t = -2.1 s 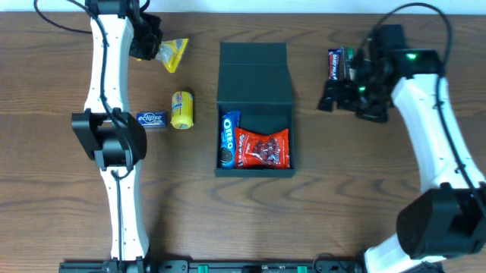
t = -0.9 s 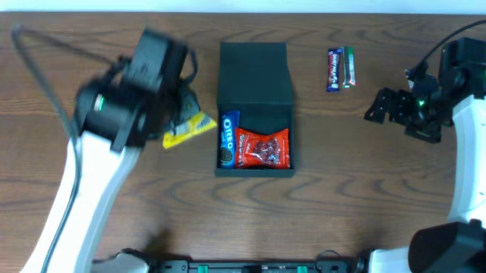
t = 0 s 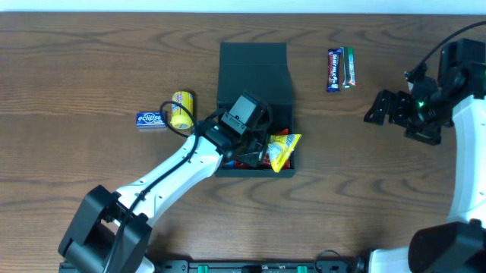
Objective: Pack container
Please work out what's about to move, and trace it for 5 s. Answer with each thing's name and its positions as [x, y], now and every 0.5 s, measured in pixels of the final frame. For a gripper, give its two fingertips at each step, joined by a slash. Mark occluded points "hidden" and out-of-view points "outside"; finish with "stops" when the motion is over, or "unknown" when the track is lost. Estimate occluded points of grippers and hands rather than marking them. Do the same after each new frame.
yellow snack bag: [272, 149] [269, 148] [267, 146] [265, 147] [265, 149] [265, 152] [264, 152] [262, 149] stops
robot's left gripper: [268, 144]/[268, 143] [269, 157]/[280, 123] [268, 133]/[290, 112] [191, 111]/[215, 102] [191, 111]/[215, 107] [189, 111]/[214, 106] [188, 111]/[213, 107] [187, 116]/[213, 112] stops
robot's right gripper: [366, 118]/[403, 133] [366, 118]/[403, 133] [370, 120]/[394, 129] [288, 121]/[288, 121] [257, 137]/[257, 137] [257, 142]/[257, 142] [275, 142]/[275, 142] [269, 157]/[269, 157] [262, 141]/[262, 141] [263, 140]/[263, 140] [262, 122]/[262, 122]

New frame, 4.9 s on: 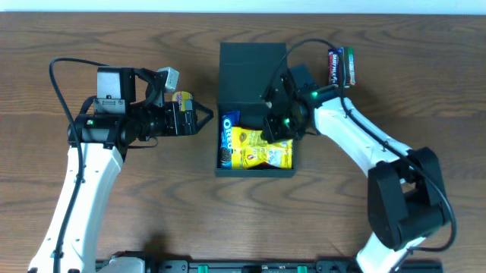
yellow snack bag: [261, 149] [261, 148] [261, 150] [261, 152] [261, 153] [261, 152] [263, 152] [264, 154] [264, 159] stops
robot's left gripper: [185, 117]/[211, 114] [182, 117]/[210, 114] [181, 117]/[209, 114] [170, 134]/[200, 128] [197, 157]/[198, 157] [214, 164]/[215, 164] [216, 161]/[216, 161] [216, 161]/[217, 161] [216, 161]/[217, 161] [214, 158]/[215, 157] [169, 108]/[204, 102]
robot's right gripper: [262, 135]/[262, 135] [266, 117]/[266, 117] [268, 133]/[268, 133] [262, 121]/[262, 121] [261, 119]/[261, 119] [262, 122]/[262, 122] [256, 132]/[256, 132] [259, 137]/[259, 137] [253, 134]/[253, 134] [266, 101]/[266, 101] [302, 76]/[312, 74]

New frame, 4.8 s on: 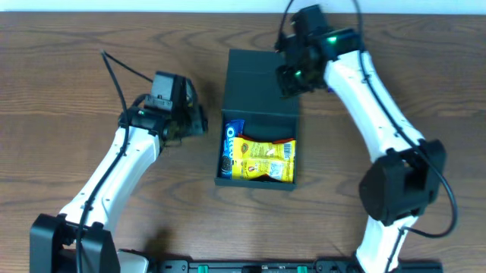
small yellow candy bottle: hidden [182, 110] [182, 110] [184, 110] [188, 95] [214, 101] [255, 120] [273, 132] stops
robot's left gripper: [181, 122]/[207, 116] [169, 110]/[202, 107] [163, 109]/[194, 107] [174, 108]/[193, 108] [173, 104]/[192, 104] [241, 93]/[251, 109] [275, 111]/[274, 132] [279, 111]/[277, 136] [279, 99]/[280, 134] [166, 91]/[200, 100] [155, 114]/[182, 91]
robot's right gripper: [286, 86]/[290, 85] [311, 73]/[332, 72] [298, 82]/[321, 81] [298, 86]/[319, 85] [305, 83]/[327, 82] [343, 71]/[370, 71] [350, 72]/[377, 71] stops

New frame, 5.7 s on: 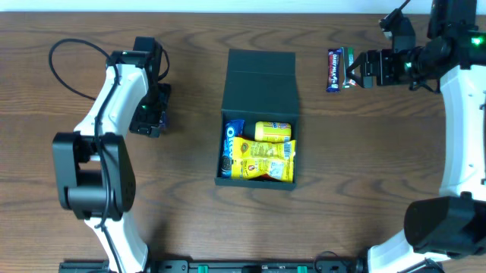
robot's left gripper: [151, 136]/[159, 106] [155, 140]/[160, 111] [155, 131]/[158, 117] [154, 137]/[157, 128] [193, 93]/[202, 87] [235, 106]/[246, 108] [257, 107]/[262, 118] [267, 105]/[268, 116] [272, 133]/[273, 144] [273, 126]/[275, 136] [265, 110]/[271, 144]
robot's right gripper: [348, 73]/[378, 71] [347, 73]/[378, 71] [347, 73]/[378, 71] [348, 73]/[379, 71] [349, 71]/[382, 68] [362, 73]/[397, 70] [373, 72]/[407, 72] [385, 68]/[419, 71] [392, 67]/[427, 72] stops

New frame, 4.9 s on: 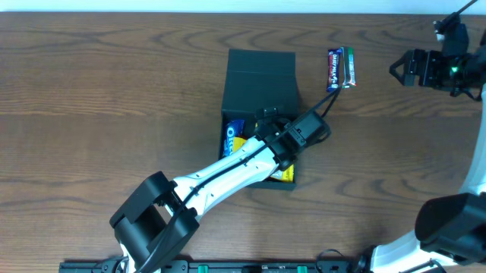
robot's left gripper: [266, 112]/[272, 146] [232, 83]/[249, 111] [179, 70]/[216, 78] [187, 69]/[224, 76] [188, 69]/[225, 76] stops
robot's right gripper: [391, 69]/[425, 74] [385, 72]/[419, 78] [323, 93]/[323, 93] [280, 132]/[280, 132] [280, 140]/[280, 140] [280, 143]/[280, 143] [278, 126]/[278, 126] [282, 108]/[282, 108] [326, 62]/[344, 63] [324, 63]/[340, 65] [331, 63]/[344, 66]

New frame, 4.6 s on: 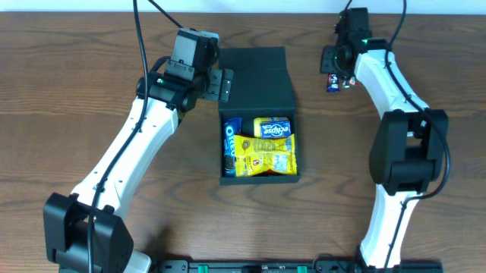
purple Dairy Milk bar: [333, 70] [333, 70] [333, 70] [333, 71] [333, 62] [314, 59] [267, 96] [229, 128] [229, 137] [229, 145] [228, 146]
robot's left gripper: [190, 72]/[226, 79] [190, 72]/[226, 79] [190, 72]/[226, 79] [190, 72]/[226, 79] [186, 72]/[223, 78] [144, 68]/[181, 67] [142, 65]/[179, 63] [134, 65]/[171, 62] stops
robot's right gripper: [328, 63]/[344, 65] [331, 63]/[343, 66] [328, 69]/[341, 72] [329, 76]/[337, 78] [334, 69]/[341, 70] [308, 56]/[316, 56] [253, 119]/[261, 118] [225, 137]/[233, 136] [227, 150]/[234, 150] [216, 146]/[244, 147] [253, 85]/[284, 86]

